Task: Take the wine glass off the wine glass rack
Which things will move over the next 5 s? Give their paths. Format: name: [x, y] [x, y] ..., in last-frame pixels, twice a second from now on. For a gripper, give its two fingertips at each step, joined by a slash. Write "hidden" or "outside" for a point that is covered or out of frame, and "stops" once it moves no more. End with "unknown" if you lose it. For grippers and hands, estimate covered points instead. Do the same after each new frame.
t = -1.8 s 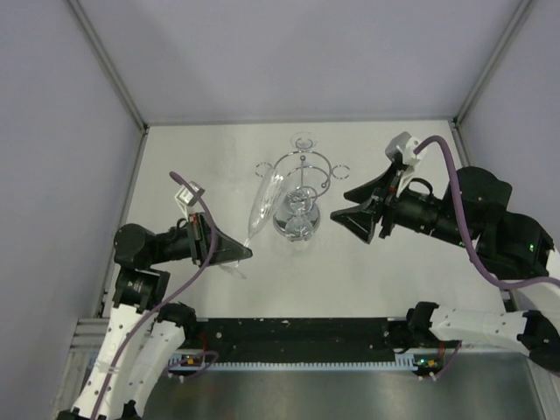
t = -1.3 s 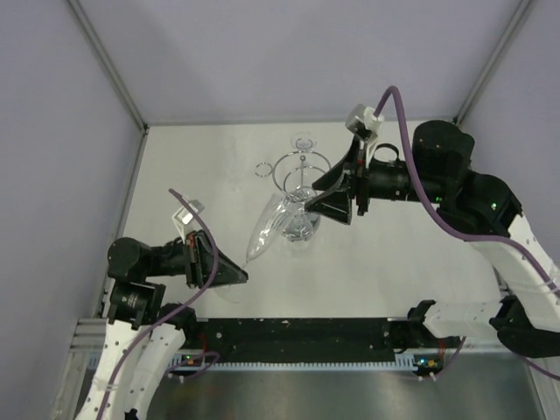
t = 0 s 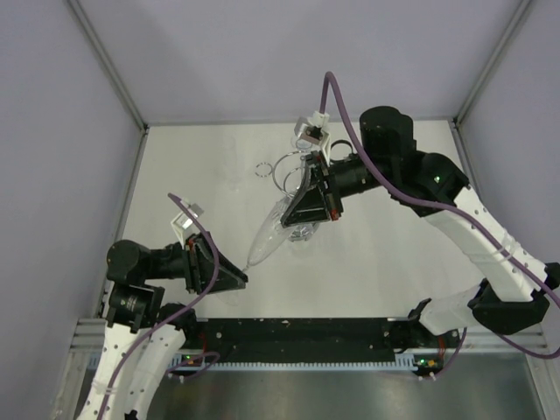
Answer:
clear champagne flute: [265, 241] [286, 247] [327, 237] [382, 197] [396, 178] [410, 159] stops
robot's left gripper: [248, 277]/[246, 282] [247, 257]/[247, 269] [219, 226]/[232, 230] [220, 230]/[233, 232] [213, 236]/[235, 238] [210, 237]/[233, 238] [211, 238]/[234, 239] [211, 238]/[234, 239] [223, 238]/[242, 240] [247, 229]/[255, 221] [275, 211]/[279, 199]
robot's right gripper: [282, 221]/[282, 221] [294, 228]/[294, 228] [330, 238]/[331, 237] [389, 188]/[390, 188] [404, 139]/[405, 139] [412, 141]/[413, 141] [411, 142]/[412, 143] [405, 142]/[416, 144] [417, 118]/[431, 122] [395, 140]/[408, 144] [383, 170]/[394, 172]

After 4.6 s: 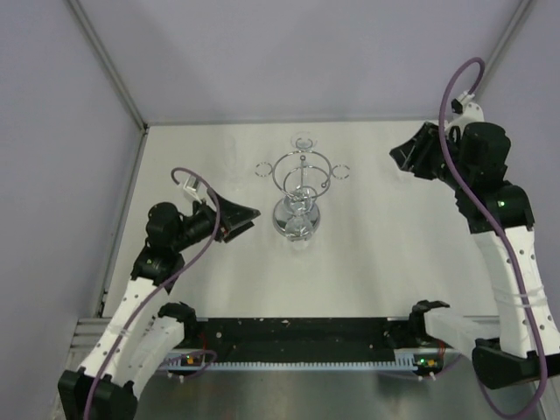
clear wine glass: [299, 222] [299, 222] [299, 222] [300, 220] [300, 217] [301, 215] [295, 221] [288, 229] [276, 244] [273, 237] [270, 233]
robot's left gripper: [253, 223]/[259, 212] [276, 207]/[280, 196] [287, 202]/[289, 194] [289, 200]/[290, 195] [290, 199]/[290, 198] [292, 197]/[292, 197] [286, 207]/[286, 207] [276, 224]/[276, 224] [264, 242]/[264, 242] [262, 246]/[262, 246] [258, 250]/[258, 250]
robot's right gripper: [392, 151]/[405, 154] [380, 174]/[391, 175] [378, 177]/[389, 177] [378, 178]/[388, 178] [377, 180]/[387, 180] [376, 181]/[386, 181] [369, 185]/[378, 185] [347, 213]/[354, 214] [314, 241]/[318, 248] [288, 226]/[292, 239] [266, 229]/[270, 241]

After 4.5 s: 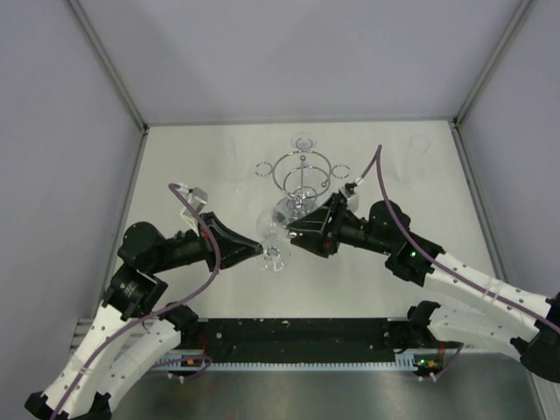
clear wine glass: [273, 237] [270, 233] [267, 229] [264, 225] [274, 223] [283, 221] [297, 227] [314, 235] [302, 246] [294, 252] [289, 249]
robot's left gripper: [262, 246]/[262, 246] [258, 250]/[258, 250] [255, 250]/[255, 250] [253, 251]/[253, 251] [246, 251]/[248, 266] [243, 244]/[248, 267] [247, 228]/[249, 239] [250, 225]/[250, 221] [256, 238]/[258, 231] [260, 244]/[264, 239] [260, 246]/[263, 245]
robot's right gripper: [287, 226]/[291, 239] [266, 229]/[270, 242] [257, 240]/[258, 245] [256, 240]/[257, 243] [256, 243]/[256, 244] [265, 239]/[265, 240] [299, 253]/[300, 252] [326, 252]/[326, 250] [321, 254]/[321, 253] [317, 259]/[317, 257] [312, 254]/[312, 253]

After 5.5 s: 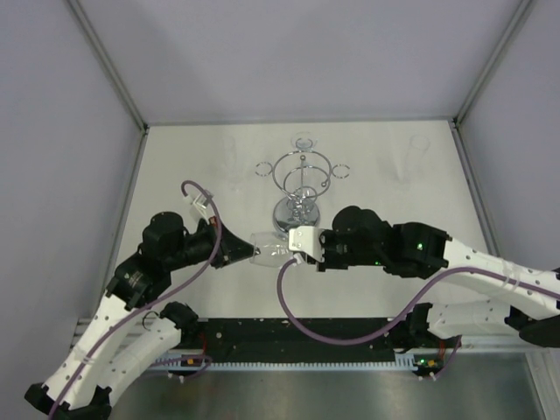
clear wine glass: [283, 250] [282, 252] [262, 251] [234, 224] [222, 205] [222, 192] [217, 192] [212, 195] stops
robot's left gripper: [259, 250]/[259, 250] [257, 252]/[257, 252] [232, 247]/[232, 247] [204, 217]/[204, 217] [199, 200]/[199, 200] [201, 183]/[201, 183] [193, 180]/[193, 180] [193, 182]/[195, 182] [191, 182]/[197, 182] [188, 184]/[198, 184] [185, 183]/[197, 182]
robot's right gripper: [313, 252]/[313, 248] [312, 253]/[317, 226] [324, 237]/[339, 204] [318, 242]/[334, 213] [326, 251]/[342, 223] [325, 254]/[341, 226] [326, 257]/[343, 227] [326, 257]/[343, 227] [325, 258]/[341, 227] [319, 259]/[335, 228] [315, 187]/[342, 168]

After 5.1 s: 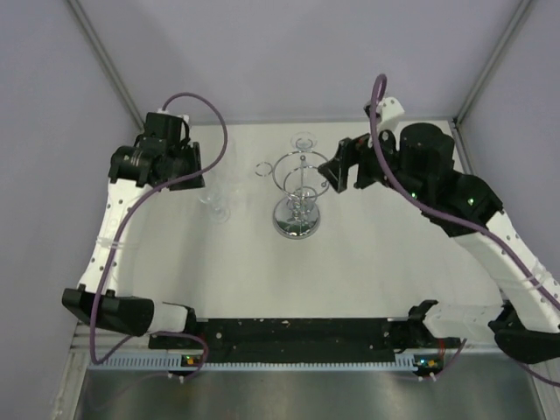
clear wine glass: [302, 171] [302, 171] [302, 171] [302, 171] [302, 171] [300, 169] [301, 168] [301, 160] [300, 147] [300, 136] [306, 131]
robot's left gripper: [191, 185]/[202, 184] [212, 188]/[223, 188] [221, 201]/[237, 203] [218, 203]/[241, 205] [218, 203]/[241, 205] [218, 204]/[241, 205] [218, 204]/[241, 206] [219, 206]/[242, 207] [220, 207]/[242, 208] stops
robot's right gripper: [320, 167]/[347, 154] [317, 129]/[336, 134] [313, 130]/[328, 139] [309, 135]/[323, 144] [307, 141]/[315, 146] [309, 141]/[312, 143] [309, 138]/[314, 142] [312, 138]/[312, 138] [310, 135]/[310, 135] [309, 124]/[309, 125] [313, 99]/[313, 99]

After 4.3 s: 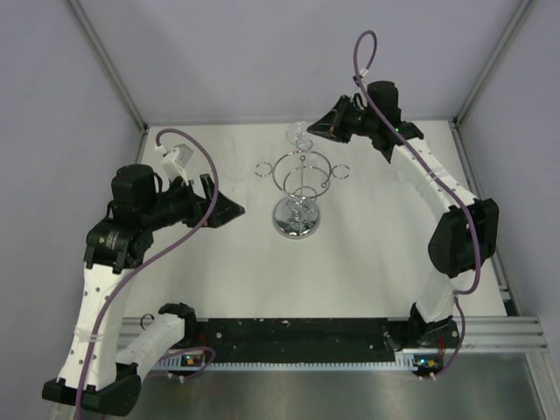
clear wine glass: [298, 138] [304, 133] [310, 127] [309, 133] [283, 178] [264, 199] [246, 203] [238, 201] [234, 194] [234, 186] [236, 185]
robot's left gripper: [220, 207]/[242, 208] [221, 208]/[243, 210] [233, 203]/[248, 203] [242, 206]/[244, 201] [244, 211]/[239, 204] [246, 212]/[239, 201] [247, 213]/[240, 201] [247, 213]/[240, 201] [247, 210]/[243, 204] [247, 207]/[246, 205] [249, 211]/[249, 210]
robot's right gripper: [309, 130]/[310, 130] [311, 106]/[311, 106] [322, 91]/[322, 91] [325, 126]/[325, 125] [302, 193]/[302, 192] [280, 214]/[280, 213] [260, 221]/[260, 220] [248, 223]/[248, 222] [245, 221]/[245, 220] [245, 224]/[245, 223] [265, 250]/[265, 229]

